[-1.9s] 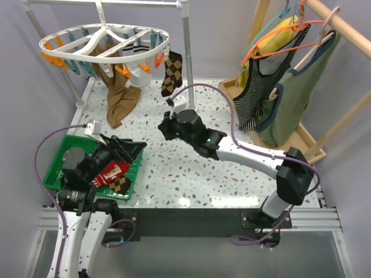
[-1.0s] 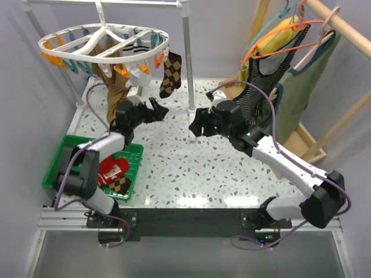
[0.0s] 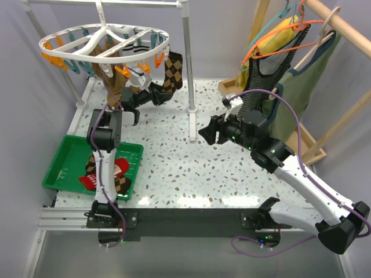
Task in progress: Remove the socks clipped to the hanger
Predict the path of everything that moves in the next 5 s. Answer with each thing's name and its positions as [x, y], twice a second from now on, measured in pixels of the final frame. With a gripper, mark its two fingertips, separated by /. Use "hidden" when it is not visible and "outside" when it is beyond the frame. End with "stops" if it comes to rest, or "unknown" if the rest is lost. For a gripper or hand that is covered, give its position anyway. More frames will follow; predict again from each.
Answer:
brown argyle sock: [173, 73] [161, 78] [154, 92] [147, 111] [141, 119] [139, 120] [142, 122] [142, 122] [141, 121] [140, 124] [138, 137]
white sock with black stripes: [138, 67] [138, 66] [139, 68] [142, 72] [149, 81] [148, 80] [146, 75] [146, 77] [149, 80] stops
white sock with black stripes: [132, 64] [132, 64] [133, 65] [137, 69] [145, 76] [143, 75] [141, 71] [142, 73] [145, 76] stops
white oval clip hanger: [104, 45] [105, 45] [104, 45] [98, 45] stops
long tan socks: [118, 87] [118, 87] [118, 87] [120, 88] [125, 92] [126, 92] [125, 90] [125, 90] [126, 91] stops
robot's left gripper: [169, 88]/[172, 93] [167, 93]/[167, 93] [160, 105]/[160, 105] [155, 126]/[155, 126] [152, 136]/[152, 136] [150, 137]/[151, 138] [151, 139]/[151, 139] [152, 139]/[152, 139] [151, 140]/[151, 140] [150, 140]/[150, 140] [149, 142]/[150, 142]
robot's right gripper: [199, 131]/[210, 125] [199, 132]/[210, 127] [198, 133]/[209, 129] [192, 131]/[203, 127] [172, 116]/[185, 111] [148, 91]/[161, 84] [136, 88]/[148, 79] [136, 83]/[145, 76] [133, 77]/[136, 72] [128, 81]/[130, 76] [130, 77]/[130, 76]

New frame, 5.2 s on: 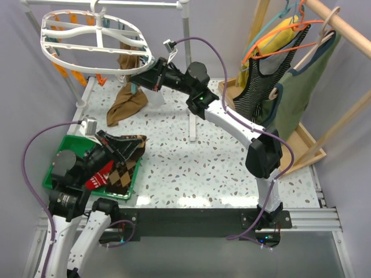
brown argyle sock: [125, 164] [121, 163] [118, 162] [116, 161] stops
white sock with black stripes: [150, 82] [150, 83] [149, 82] [148, 77] [148, 74] [148, 70] [149, 66] [148, 69] [147, 74] [147, 83] [141, 95]
white sock with black stripes: [146, 78] [146, 78] [145, 77] [143, 72] [143, 69] [143, 66] [143, 63] [143, 65] [143, 66] [146, 69] [148, 77]
white oval clip hanger: [97, 44] [96, 44] [97, 44] [99, 43] [100, 45] [102, 44] [105, 42] [102, 43] [103, 43] [104, 44] [98, 44]
robot's left gripper: [141, 138]/[141, 138] [115, 143]/[119, 142] [104, 147]/[123, 138] [115, 123]/[132, 121] [110, 99]/[127, 93] [104, 98]/[123, 95] [108, 101]/[126, 98] [111, 105]/[129, 102] [110, 112]/[128, 110] [115, 124]/[132, 122] [127, 139]/[142, 141]
robot's right gripper: [130, 79]/[130, 78] [130, 83]/[131, 83] [131, 86]/[132, 85] [130, 97]/[135, 95] [146, 115]/[161, 110] [153, 113]/[170, 108] [149, 90]/[164, 86] [150, 84]/[152, 83] [149, 94]/[149, 94] [142, 101]/[142, 101] [141, 117]/[142, 117]

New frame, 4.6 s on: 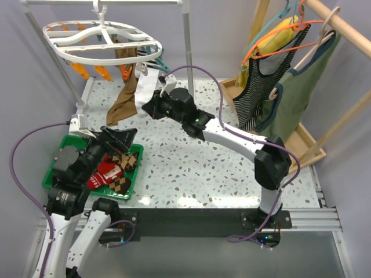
white sock with black stripes: [146, 86] [139, 99] [136, 101] stops
white sock with black stripes: [146, 71] [148, 79] stops
white oval clip hanger: [103, 45] [96, 43] [90, 44] stops
long tan socks: [126, 89] [127, 93] [129, 95] stops
robot's left gripper: [119, 129]/[135, 128] [129, 142]/[144, 143] [134, 139]/[146, 139] [141, 136]/[141, 136] [142, 137]/[142, 137] [145, 136]/[145, 136] stops
robot's right gripper: [144, 106]/[144, 106] [139, 121]/[139, 121] [133, 130]/[133, 130] [131, 133]/[132, 133] [143, 118]/[155, 115] [150, 72]/[159, 70] [147, 71]/[156, 68] [141, 67]/[149, 63] [138, 67]/[144, 63] [137, 65]/[140, 61] [135, 66]/[138, 64]

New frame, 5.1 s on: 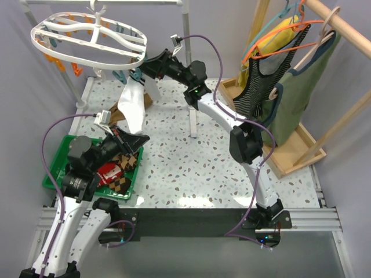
white sock with black stripes: [133, 104] [132, 105] [133, 106] [136, 104] [137, 108] [137, 108] [137, 108] [137, 108] [137, 109] [137, 119] [131, 166]
robot's left gripper: [148, 136]/[148, 136] [145, 139]/[145, 139] [145, 140]/[145, 140] [148, 138]/[148, 138] [150, 148]/[150, 148] [150, 149]/[150, 149] [150, 148]/[150, 148] [150, 148]/[150, 147] [150, 148]/[150, 148] [149, 151]/[149, 151] [132, 150]/[132, 149]
robot's right gripper: [135, 66]/[137, 64] [136, 65]/[136, 64] [139, 76]/[145, 74] [143, 69]/[148, 66] [141, 67]/[146, 66] [140, 68]/[143, 67] [137, 64]/[139, 63] [135, 68]/[137, 68] [132, 66]/[134, 66] stops

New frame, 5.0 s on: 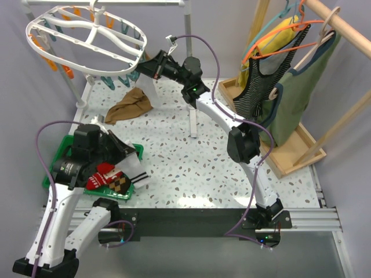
white sock with black stripes: [132, 166] [111, 165] [109, 174] stops
white sock with black stripes: [148, 84] [148, 84] [148, 84] [148, 84] [148, 84] [150, 83] [150, 86] [149, 90] [149, 93] [148, 96] [147, 96]
robot's left gripper: [134, 150]/[134, 150] [110, 153]/[110, 153] [112, 144]/[124, 136] [138, 124]/[149, 118] [150, 102]/[161, 98] [159, 94]/[159, 93] [162, 97]/[163, 97] [158, 105]/[158, 105] [160, 113]/[160, 112] stops
robot's right gripper: [133, 68]/[134, 68] [133, 68]/[134, 68] [133, 69]/[134, 69] [133, 68]/[134, 69] [134, 69]/[134, 69] [135, 70]/[136, 70] [133, 73]/[138, 76] [141, 84]/[152, 86] [156, 80]/[169, 79] [152, 65]/[162, 64] [145, 62]/[154, 60]

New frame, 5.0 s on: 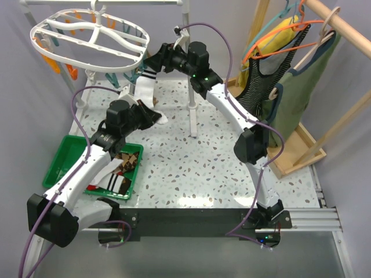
white sock with black stripes: [147, 96] [148, 97] [148, 97] [147, 97] [147, 98] [147, 98] [148, 106] [142, 141] [117, 154] [106, 171] [106, 172]
robot's left gripper: [159, 115]/[160, 115] [160, 115]/[160, 115] [160, 116]/[161, 115] [160, 117]/[160, 116] [159, 119]/[160, 118] [159, 118]/[160, 118] [159, 118]/[160, 118] [154, 123]/[154, 123] [123, 146]/[124, 146] [110, 159]/[111, 159] [98, 163]/[113, 153]
robot's right gripper: [145, 61]/[153, 59] [139, 63]/[147, 61] [139, 58]/[145, 57] [141, 57]/[143, 57] [140, 58]/[144, 57] [138, 58]/[145, 57] [141, 58]/[141, 58] [140, 58]/[142, 58] [140, 62]/[142, 61] stops

